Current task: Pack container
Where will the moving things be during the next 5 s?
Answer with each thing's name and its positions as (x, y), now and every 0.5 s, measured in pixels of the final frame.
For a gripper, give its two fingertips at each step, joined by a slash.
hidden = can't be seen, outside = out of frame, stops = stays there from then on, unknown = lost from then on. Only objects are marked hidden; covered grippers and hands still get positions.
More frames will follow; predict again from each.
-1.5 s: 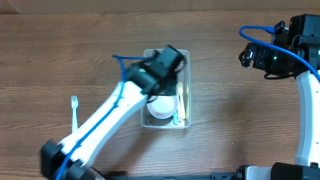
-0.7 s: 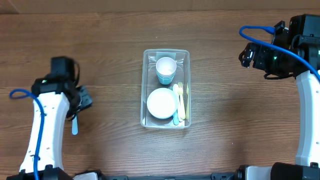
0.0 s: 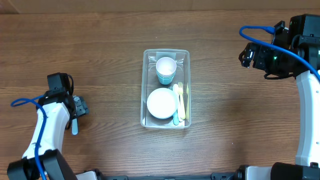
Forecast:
light blue plastic fork: (74, 115) (78, 116) (81, 116) (85, 116) (87, 116) (86, 116) (84, 116) (82, 116) (77, 116) stops
robot's left gripper: (58, 118)/(79, 109) (74, 109)/(89, 106) (80, 113)/(88, 111) (88, 109)/(93, 108) (83, 115)/(95, 112) (82, 114)/(87, 114) (82, 112)/(84, 111) (80, 107)/(81, 107) (96, 88)/(99, 87) (73, 117)/(88, 108) (64, 114)/(77, 104)

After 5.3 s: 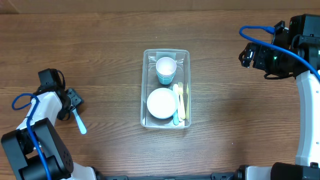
light blue plastic fork: (77, 116) (78, 114) (79, 113) (81, 96) (82, 80) (82, 80) (82, 80) (82, 80) (81, 80) (81, 80) (84, 77)
robot's left gripper: (63, 111)/(75, 101) (70, 108)/(73, 105) (71, 105)/(75, 102) (87, 73)/(92, 71) (96, 66)/(105, 63) (71, 85)/(92, 79) (76, 79)/(96, 75) (79, 78)/(91, 75) (77, 81)/(83, 79) (80, 81)/(83, 80) (82, 81)/(82, 81)

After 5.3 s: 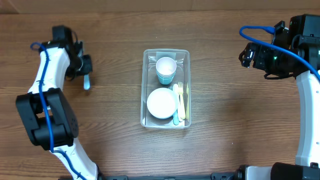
light blue plastic fork: (86, 71) (124, 56) (164, 64) (185, 77) (186, 82) (181, 84) (178, 85) stops
robot's left gripper: (87, 70)/(87, 70) (122, 54)/(123, 54) (170, 63)/(170, 63) (189, 76)/(190, 76) (184, 81)/(186, 81) (175, 80)/(188, 78) (129, 61)/(148, 56) (88, 62)/(114, 51) stops
robot's right gripper: (240, 58)/(265, 65) (240, 58)/(265, 65) (240, 58)/(265, 65) (240, 58)/(265, 65) (240, 58)/(265, 65) (240, 58)/(265, 65) (240, 58)/(265, 65) (240, 58)/(265, 65) (240, 58)/(265, 65) (240, 58)/(266, 65) (267, 75)/(313, 59)

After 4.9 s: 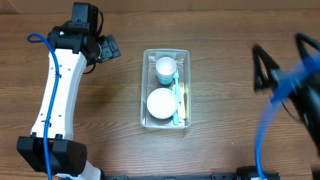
robot's left gripper: (88, 62)/(114, 51) (88, 62)/(114, 51) (88, 62)/(114, 51) (88, 62)/(114, 51) (88, 62)/(114, 51) (88, 62)/(114, 51) (59, 65)/(92, 50) (23, 164)/(57, 150) (72, 102)/(96, 96) (77, 104)/(102, 100) (77, 104)/(105, 103)
robot's right gripper: (258, 50)/(300, 38) (231, 102)/(264, 90) (224, 102)/(253, 94) (220, 102)/(246, 97) (219, 104)/(244, 99) stops

